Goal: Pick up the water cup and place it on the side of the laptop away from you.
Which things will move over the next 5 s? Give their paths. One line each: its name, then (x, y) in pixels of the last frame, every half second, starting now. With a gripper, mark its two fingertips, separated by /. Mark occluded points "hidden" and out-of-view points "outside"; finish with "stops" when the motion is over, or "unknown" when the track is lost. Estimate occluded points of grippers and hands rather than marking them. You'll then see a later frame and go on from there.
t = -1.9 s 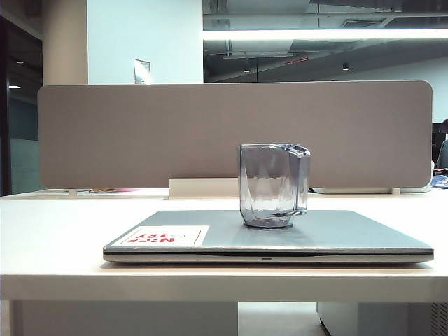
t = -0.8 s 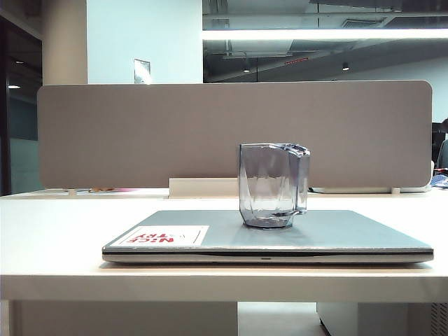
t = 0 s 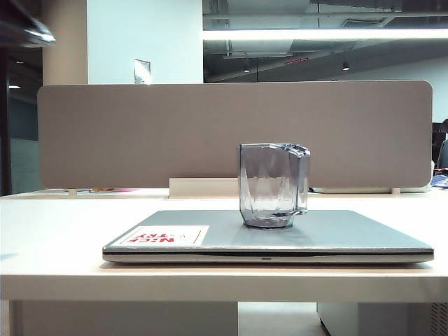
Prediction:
clear glass cup with handle: (271, 186) (271, 186) (271, 186) (271, 186) (271, 186) (271, 186) (270, 185) (270, 184) (269, 155) (257, 113) (246, 134)
robot's left gripper: (54, 43)/(55, 43) (213, 123)/(214, 123) (290, 185)/(302, 185) (297, 184)/(310, 184) (290, 182)/(305, 182) (299, 189)/(314, 190) (304, 176)/(313, 176) (307, 172)/(311, 172) (322, 140)/(324, 140) (289, 88)/(290, 88) (286, 125)/(287, 125)

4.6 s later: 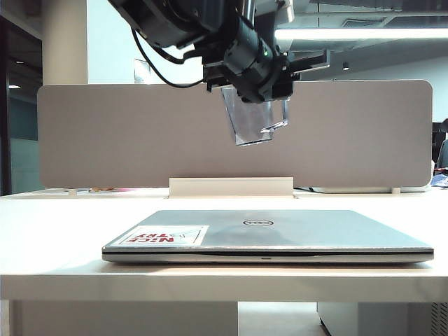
clear glass cup with handle: (252, 114) (245, 138) (237, 161) (230, 184) (237, 186) (244, 186) stops
robot's left gripper: (284, 91)/(286, 91) (285, 131)/(286, 131) (251, 156)/(252, 155) (256, 167)/(258, 167) (269, 168)/(270, 168) (269, 180)/(278, 178) (265, 182)/(280, 180) (255, 183)/(270, 182) (253, 179)/(260, 178) (222, 92)/(224, 92) (191, 75)/(194, 75)

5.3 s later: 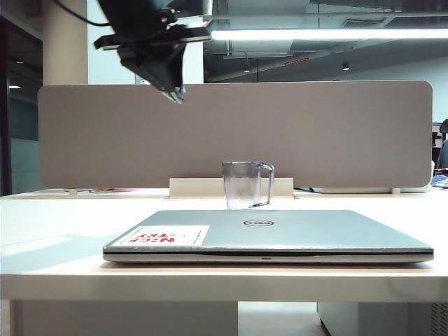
robot's left gripper: (175, 99)/(178, 99) (131, 114)/(134, 114) (68, 103)/(71, 102) outside outside outside outside outside outside outside outside

